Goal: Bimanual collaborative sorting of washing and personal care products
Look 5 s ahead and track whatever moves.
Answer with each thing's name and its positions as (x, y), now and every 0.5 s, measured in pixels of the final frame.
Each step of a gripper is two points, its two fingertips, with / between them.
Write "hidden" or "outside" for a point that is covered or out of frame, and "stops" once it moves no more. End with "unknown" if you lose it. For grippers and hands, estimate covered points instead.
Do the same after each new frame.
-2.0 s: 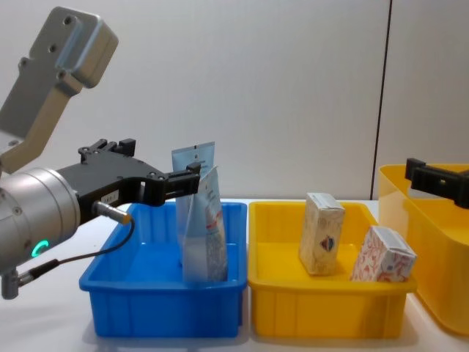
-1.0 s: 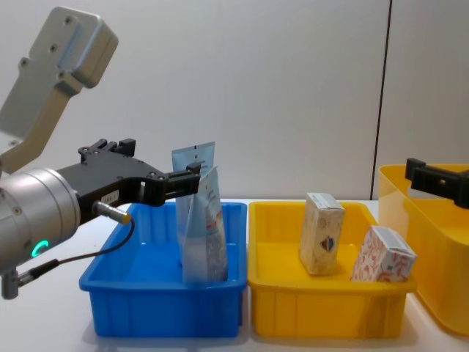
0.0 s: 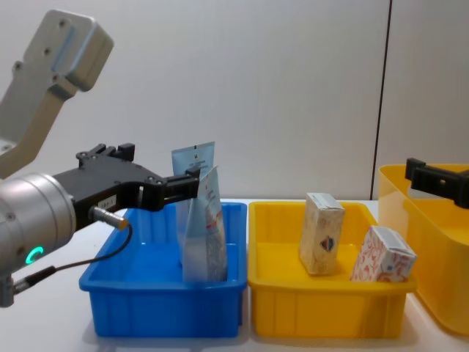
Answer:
light blue cleanser tube: (204, 230) (204, 230) (204, 230) (204, 230) (204, 230) (206, 229) (212, 229) (206, 223) (196, 194) (220, 159) (244, 125)
left gripper: (129, 151)/(195, 180) (142, 175)/(206, 198) (154, 199)/(217, 217) (167, 218)/(228, 231) (183, 219)/(241, 230) (190, 219)/(245, 229) (210, 221)/(239, 228) (211, 213)/(231, 218) (196, 171)/(216, 175) (218, 137)/(240, 139) (240, 103)/(263, 103)

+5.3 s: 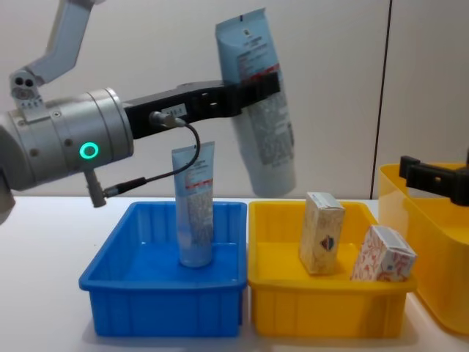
light blue cleanser tube: (259, 104) (275, 103) (289, 102) (289, 101) (289, 101) (289, 103) (299, 106) (375, 76) (421, 59) hidden hidden
left gripper: (253, 82)/(277, 81) (269, 81)/(294, 80) (283, 81)/(310, 78) (284, 80)/(312, 78) (285, 80)/(313, 78) (283, 80)/(317, 77) (280, 80)/(325, 76) (281, 79)/(328, 76) stops
right gripper: (404, 167)/(468, 151) (362, 158)/(424, 139) (315, 154)/(374, 128) (278, 165)/(333, 128) (270, 161)/(311, 134) (270, 158)/(301, 138) (287, 155)/(313, 138) (359, 127)/(387, 111) (402, 109)/(431, 95) outside outside

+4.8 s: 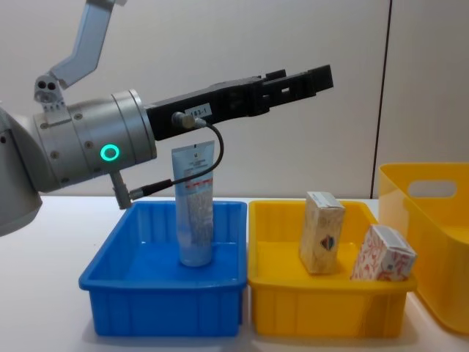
left gripper: (281, 78)/(329, 76) (281, 78)/(329, 76) (281, 78)/(329, 76) (278, 84)/(326, 83) (274, 90)/(323, 91) (260, 105)/(311, 110) (230, 130)/(284, 141) (196, 144)/(254, 162) (163, 148)/(224, 172) (135, 147)/(200, 175) (130, 147)/(196, 176)
right gripper: outside outside outside outside outside outside outside (428, 154)/(468, 138) (411, 171)/(468, 154) (413, 174)/(468, 158) (425, 191)/(468, 177)

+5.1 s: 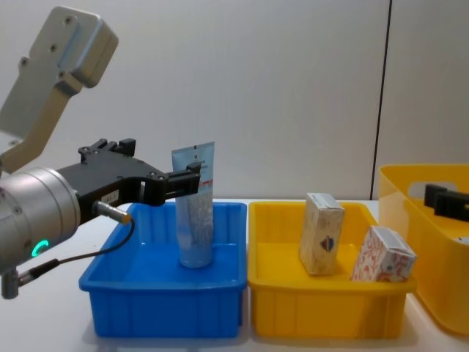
red and white patterned soap box: (381, 261) (381, 261) (381, 261) (381, 261) (381, 261) (381, 261) (380, 261) (376, 261) (368, 262) (361, 240) (357, 164)
right gripper: (428, 195)/(468, 181) (435, 241)/(468, 229) (420, 274)/(468, 263) (393, 286)/(459, 276) (382, 285)/(449, 278) (368, 277)/(434, 269) (350, 271)/(413, 264) (348, 268)/(400, 262) (358, 265)/(390, 262) (355, 238)/(384, 236) (356, 156)/(385, 157)

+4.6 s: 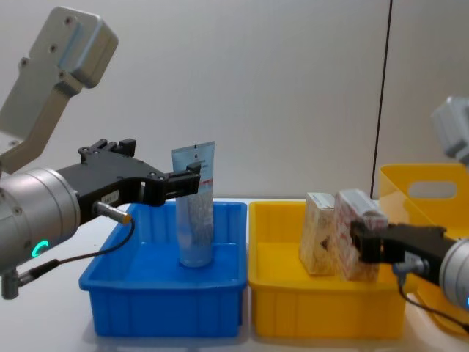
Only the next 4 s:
red and white patterned soap box: (359, 235) (356, 147) (418, 70) hidden hidden hidden hidden hidden hidden
right gripper: (354, 231)/(383, 230) (356, 137)/(385, 139) (419, 59)/(449, 60) outside outside outside outside outside (468, 80)/(468, 73)

